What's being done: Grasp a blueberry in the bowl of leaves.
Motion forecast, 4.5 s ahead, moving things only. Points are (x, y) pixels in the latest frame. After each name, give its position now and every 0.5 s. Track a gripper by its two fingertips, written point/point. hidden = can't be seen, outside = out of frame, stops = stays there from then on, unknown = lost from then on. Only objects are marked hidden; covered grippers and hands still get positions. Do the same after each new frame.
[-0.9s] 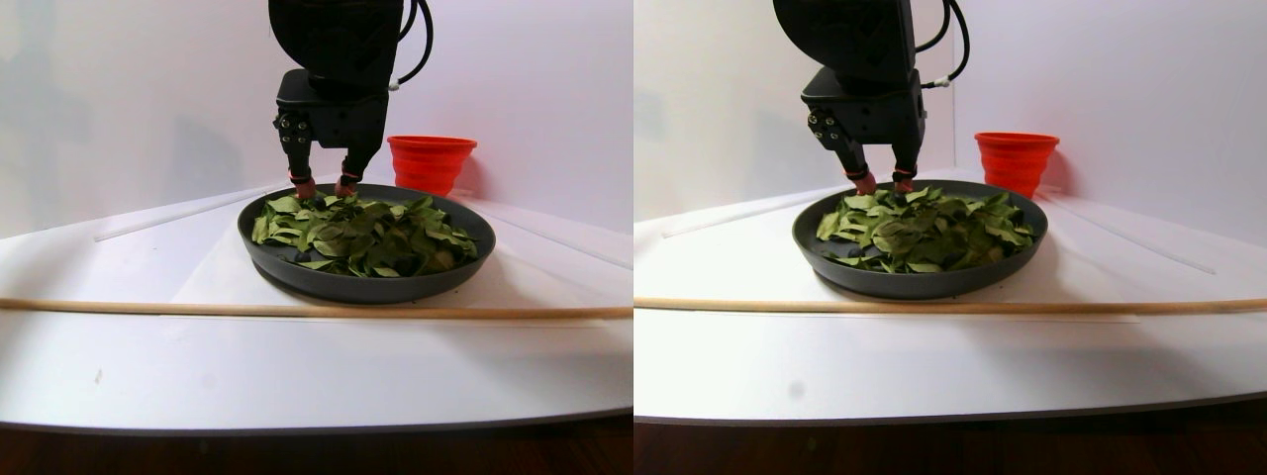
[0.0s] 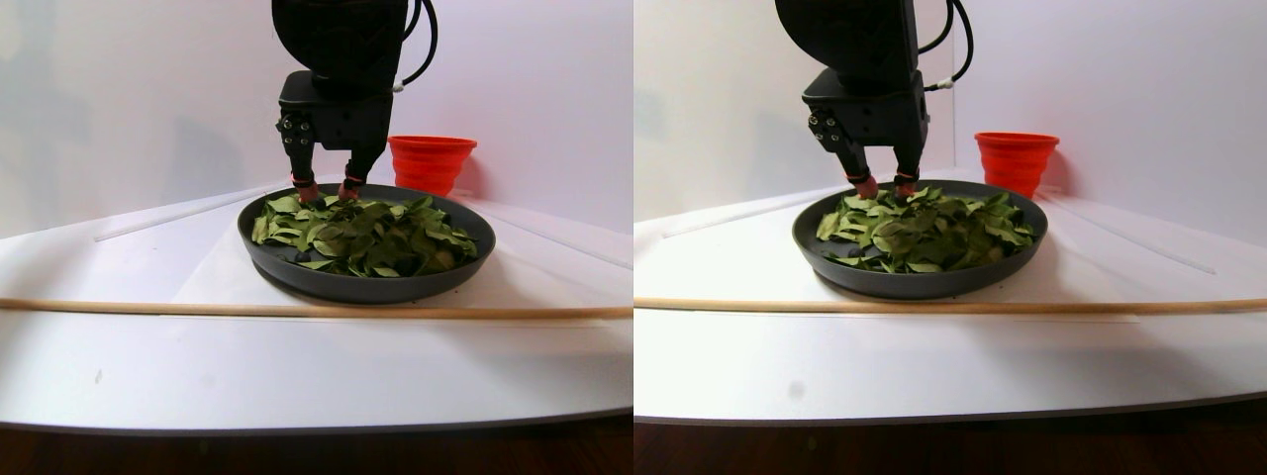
gripper: (309, 208)/(346, 204) (296, 213)/(335, 211) (290, 231)/(331, 230) (287, 246)/(328, 246) (283, 253)/(325, 253) (284, 257)/(323, 257) (290, 257)/(323, 257) (293, 257)/(324, 257) (295, 257)/(325, 257) (301, 245)/(333, 245)

